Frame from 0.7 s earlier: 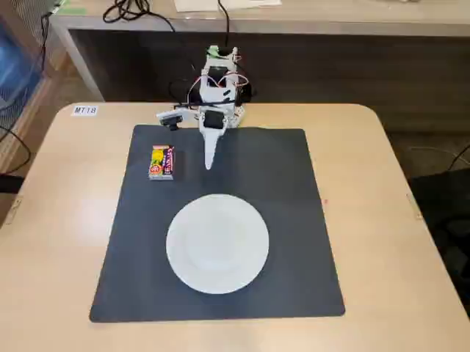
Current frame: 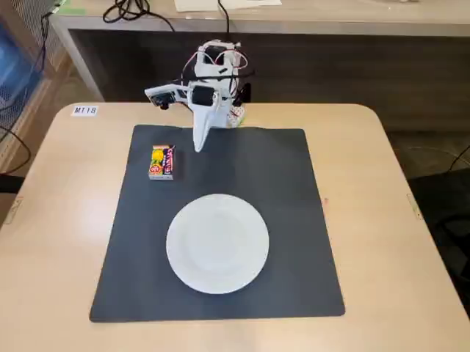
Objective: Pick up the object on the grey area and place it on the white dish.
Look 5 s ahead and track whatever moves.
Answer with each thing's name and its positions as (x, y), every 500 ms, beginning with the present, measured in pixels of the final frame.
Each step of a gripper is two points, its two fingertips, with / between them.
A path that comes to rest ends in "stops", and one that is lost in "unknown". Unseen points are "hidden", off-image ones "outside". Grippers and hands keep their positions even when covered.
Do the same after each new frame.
colorful candy box: (162, 162) (162, 162) (162, 162) (162, 162) (162, 162) (162, 162) (163, 162) (165, 167) (176, 191) (214, 216) (219, 228)
white robot gripper: (198, 151)/(199, 150) (179, 147)/(181, 147) (162, 144)/(169, 144) (154, 145)/(175, 144) (146, 147)/(181, 144) (145, 152)/(180, 148) (147, 158)/(178, 152) (152, 167)/(176, 160) (163, 194)/(183, 181) (206, 223)/(211, 208) (215, 237)/(216, 221)

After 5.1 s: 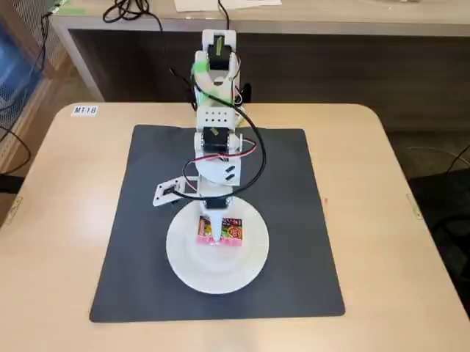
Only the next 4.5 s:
white robot gripper: (216, 240)/(217, 224) (224, 217)/(224, 205) (231, 189)/(230, 183) (228, 170)/(228, 168) (224, 170)/(224, 168) (224, 170)/(224, 168) (224, 170)/(224, 167) (228, 169)/(228, 167) stops

